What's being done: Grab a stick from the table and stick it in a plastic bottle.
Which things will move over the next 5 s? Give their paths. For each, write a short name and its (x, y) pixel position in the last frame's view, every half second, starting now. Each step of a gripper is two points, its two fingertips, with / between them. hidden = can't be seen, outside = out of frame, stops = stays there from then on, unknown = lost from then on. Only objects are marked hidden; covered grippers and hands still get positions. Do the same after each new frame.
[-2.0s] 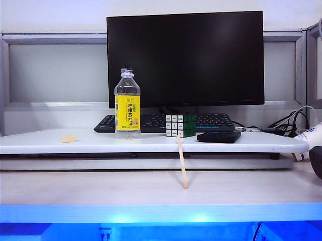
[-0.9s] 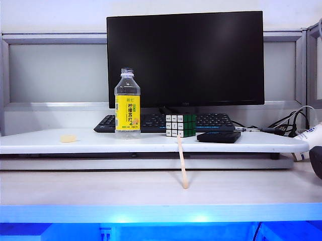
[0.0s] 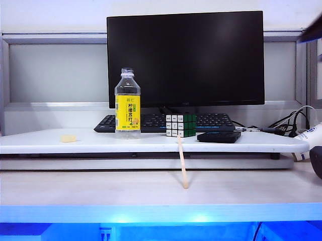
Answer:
thin wooden stick: (182, 162) (182, 162) (182, 162) (182, 162) (182, 162) (182, 162) (182, 162) (180, 156) (176, 119) (162, 66) (162, 43)
robot's right gripper: (309, 31)/outside (224, 68)/(260, 99) (191, 119)/(223, 144) (169, 130)/(200, 153) (164, 141)/(194, 163) (167, 151)/(187, 165) (175, 161)/(183, 167) (175, 155)/(176, 156) (170, 119)/(171, 119) (158, 67)/(159, 67) (158, 42)/(159, 43)

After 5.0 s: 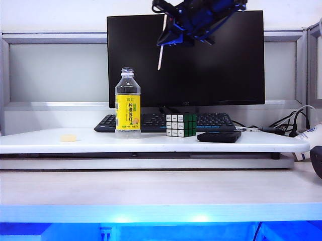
thin wooden stick: (162, 42) (152, 39) (138, 35) (132, 40) (129, 46) (128, 52) (128, 76) (128, 103) (128, 111) stops
robot's right gripper: (158, 42)/(159, 43) (149, 35)/(150, 35) (133, 32)/(134, 32) (127, 37)/(128, 37) (125, 41)/(126, 41) (124, 47)/(125, 47) (121, 46)/(130, 49) (135, 32)/(135, 32) (167, 27)/(167, 27) (206, 28)/(206, 28) (263, 33)/(263, 33)

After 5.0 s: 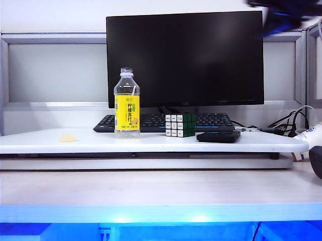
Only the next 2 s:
robot's right gripper: (266, 33)/(266, 33) (312, 46)/(312, 46) outside outside outside

